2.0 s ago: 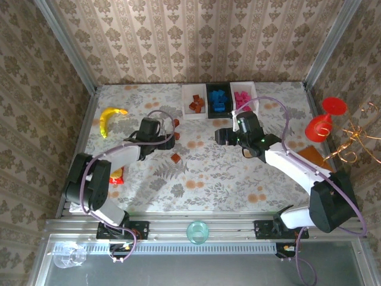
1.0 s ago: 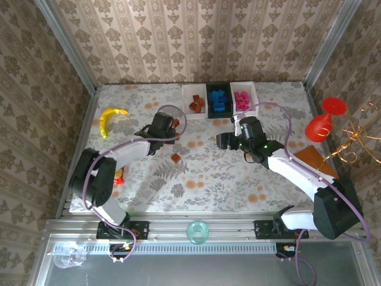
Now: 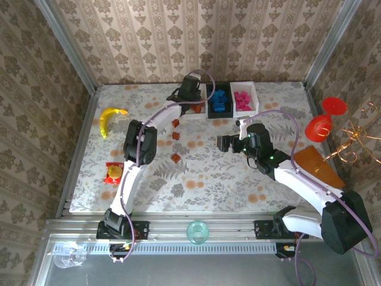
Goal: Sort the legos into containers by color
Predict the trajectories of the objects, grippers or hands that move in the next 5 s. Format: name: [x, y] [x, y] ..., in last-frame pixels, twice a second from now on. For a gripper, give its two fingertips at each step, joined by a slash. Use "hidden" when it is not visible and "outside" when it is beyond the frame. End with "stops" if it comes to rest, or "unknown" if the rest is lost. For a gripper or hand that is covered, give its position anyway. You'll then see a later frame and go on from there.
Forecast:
orange lego brick: [176, 136] hidden hidden hidden hidden hidden [191, 111] stops
robot's left gripper: [189, 91]/[195, 92] [178, 95]/[191, 98] [166, 125]/[183, 130] [172, 131]/[183, 134] [174, 134]/[180, 136] [184, 114]/[190, 115] [185, 95]/[193, 98] [168, 106]/[183, 109] [163, 125]/[176, 128] [169, 119]/[179, 121] [172, 120]/[178, 121]

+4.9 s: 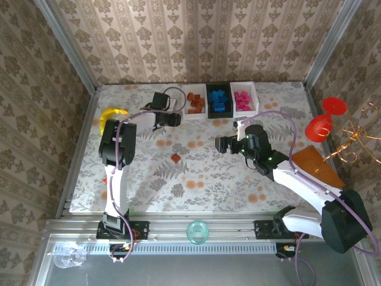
orange lego brick: [176, 158] [176, 158] [176, 158] [176, 158] hidden hidden hidden hidden hidden hidden [194, 101]
robot's left gripper: [172, 120]/[178, 120] [169, 121]/[174, 121] [188, 97]/[192, 98] [184, 92]/[195, 95] [165, 130]/[181, 134] [169, 153]/[183, 158] [175, 156]/[181, 159] [178, 138]/[183, 140] [188, 102]/[194, 104] [188, 90]/[196, 93] [169, 97]/[186, 102]
robot's right gripper: [217, 138]/[236, 133] [218, 138]/[237, 133] [219, 137]/[239, 132] [220, 136]/[239, 132] [218, 139]/[236, 134] [216, 139]/[235, 134] [217, 139]/[235, 133] [216, 140]/[234, 134] [215, 137]/[235, 130] [213, 123]/[234, 118] [219, 127]/[241, 120]

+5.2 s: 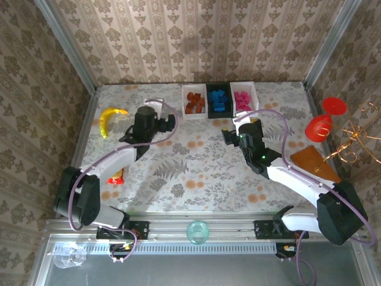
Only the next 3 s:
robot's left gripper: [150, 109]/[171, 113] [120, 130]/[142, 131] [118, 136]/[139, 137] [116, 135]/[137, 136] stops
robot's right gripper: [228, 127]/[251, 121] [249, 128]/[271, 125] [253, 132]/[274, 130] stops

